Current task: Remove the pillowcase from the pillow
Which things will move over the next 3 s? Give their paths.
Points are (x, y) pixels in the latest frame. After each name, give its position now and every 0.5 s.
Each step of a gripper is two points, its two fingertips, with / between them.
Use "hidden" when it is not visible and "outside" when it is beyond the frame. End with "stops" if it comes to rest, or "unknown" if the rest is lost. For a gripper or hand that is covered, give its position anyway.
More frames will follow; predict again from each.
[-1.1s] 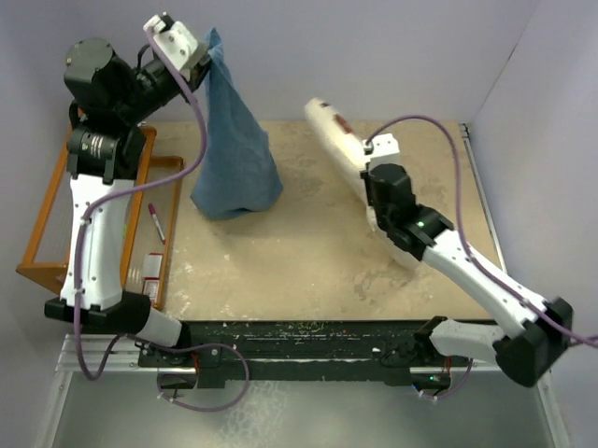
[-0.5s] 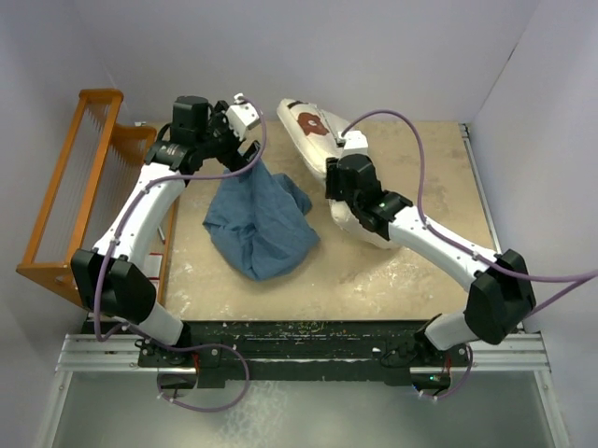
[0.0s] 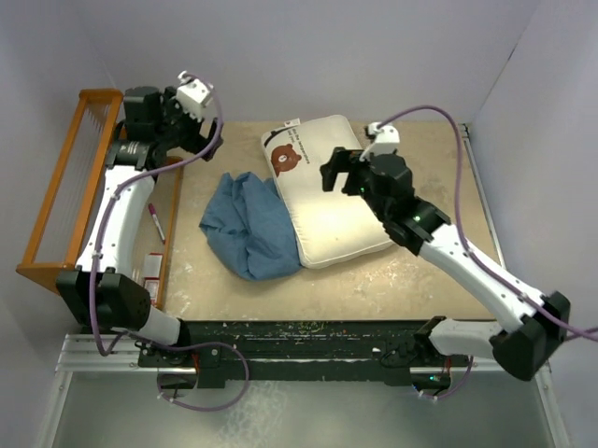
robot's left gripper: (196, 120)/(225, 141) (201, 226)/(227, 238) (194, 233)/(223, 244) (187, 233)/(217, 242) (182, 243)/(213, 250) stops
robot's right gripper: (323, 166)/(357, 165) (388, 202)/(424, 209) (419, 228)/(454, 242) (411, 236)/(445, 247) (414, 230)/(448, 241) (412, 231)/(447, 239) (409, 232)/(444, 239)

